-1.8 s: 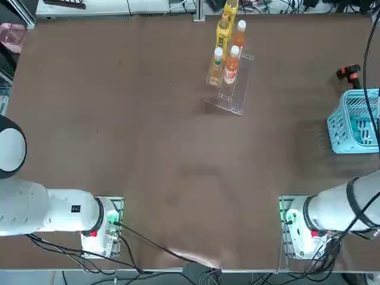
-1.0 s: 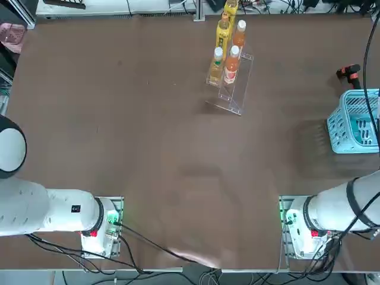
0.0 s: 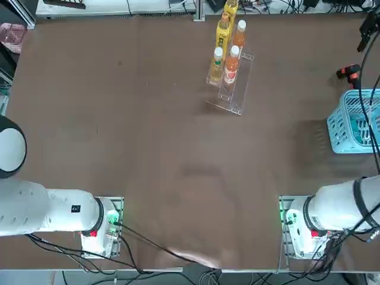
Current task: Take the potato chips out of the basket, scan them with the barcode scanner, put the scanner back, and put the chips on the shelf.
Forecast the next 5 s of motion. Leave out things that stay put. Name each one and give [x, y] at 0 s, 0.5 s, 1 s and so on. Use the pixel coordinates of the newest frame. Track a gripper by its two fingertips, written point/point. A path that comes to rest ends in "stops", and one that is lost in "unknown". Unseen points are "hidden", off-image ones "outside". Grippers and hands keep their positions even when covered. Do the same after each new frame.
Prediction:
right gripper: [359, 51]/[365, 37] [363, 86]/[365, 76] [362, 104]/[366, 95] [359, 116]/[363, 108] [356, 121]/[359, 112] [353, 124]/[357, 115] [354, 128]/[357, 119] [355, 129]/[358, 120] [359, 118]/[362, 109] [358, 120]/[361, 110] [356, 122]/[359, 112]

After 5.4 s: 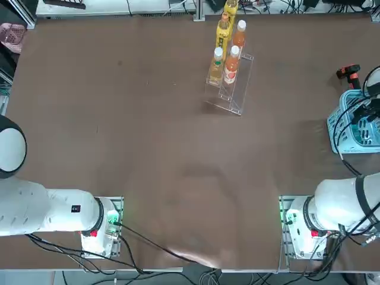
right gripper: [353, 124]/[355, 114] [351, 127]/[354, 117] [353, 131]/[354, 120] [354, 133]/[354, 122] [355, 135]/[354, 124] [356, 136]/[354, 125] [356, 136]/[354, 125] [356, 136]/[354, 125] [356, 135]/[354, 126] [356, 134]/[354, 127] [355, 132]/[354, 127]

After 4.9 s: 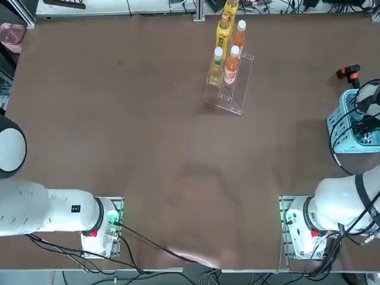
teal potato chip packet: [362, 128] [361, 127] [360, 125] [360, 125] [362, 122] [366, 115] [368, 101] [360, 81] [337, 76] [312, 82] [296, 89]
right gripper: [356, 132]/[354, 128] [355, 130]/[354, 125] [354, 127]/[353, 122] [354, 127]/[353, 122] [355, 124]/[355, 119] [359, 118]/[358, 114] [361, 104]/[361, 100] [353, 85]/[352, 80] [330, 80]/[329, 75] [306, 84]/[305, 79] [292, 92]/[291, 87]

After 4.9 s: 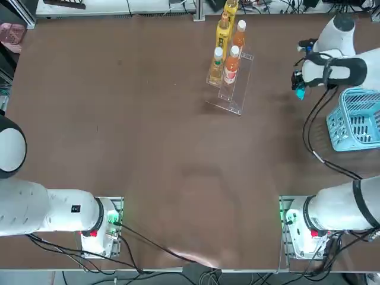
teal potato chip packet: [299, 87] [290, 94] [286, 96] stops
right gripper: [294, 90]/[294, 85] [286, 97]/[286, 92] [283, 99]/[283, 94] [281, 100]/[283, 90] [286, 91]/[289, 80] [305, 78]/[308, 69] [336, 77]/[338, 69] [351, 84]/[348, 73] [354, 84]/[351, 74] [351, 86]/[353, 75] [351, 87]/[355, 76]

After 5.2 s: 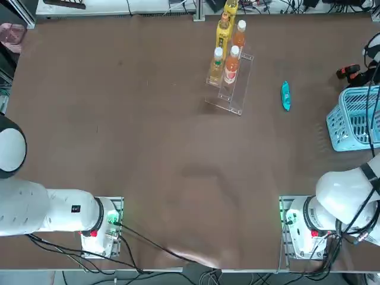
black and orange barcode scanner: [351, 78] [351, 78] [351, 78] [351, 78] [351, 78] [350, 78] [351, 74] [354, 61] [348, 51] [331, 54] [314, 70]
right gripper: [350, 88]/[356, 77] [350, 87]/[356, 77] [351, 87]/[356, 77] [351, 87]/[356, 78] [351, 85]/[355, 79] [351, 84]/[354, 80] [352, 80]/[355, 75] [356, 64]/[358, 60] [349, 53]/[352, 48] [331, 56]/[335, 52] [313, 71]/[318, 69]

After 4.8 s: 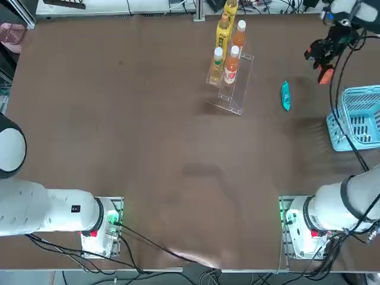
black and orange barcode scanner: [321, 61] [307, 79] [290, 90] [289, 97] [289, 100] [288, 101] [289, 100] [302, 87] [319, 71] [340, 62] [353, 61]
right gripper: [320, 62]/[325, 59] [305, 80]/[311, 78] [288, 92]/[294, 91] [286, 99]/[292, 97] [286, 101]/[292, 100] [286, 103]/[292, 102] [286, 102]/[292, 101] [300, 89]/[306, 87] [318, 72]/[323, 70] [340, 64]/[345, 61] [353, 63]/[358, 59]

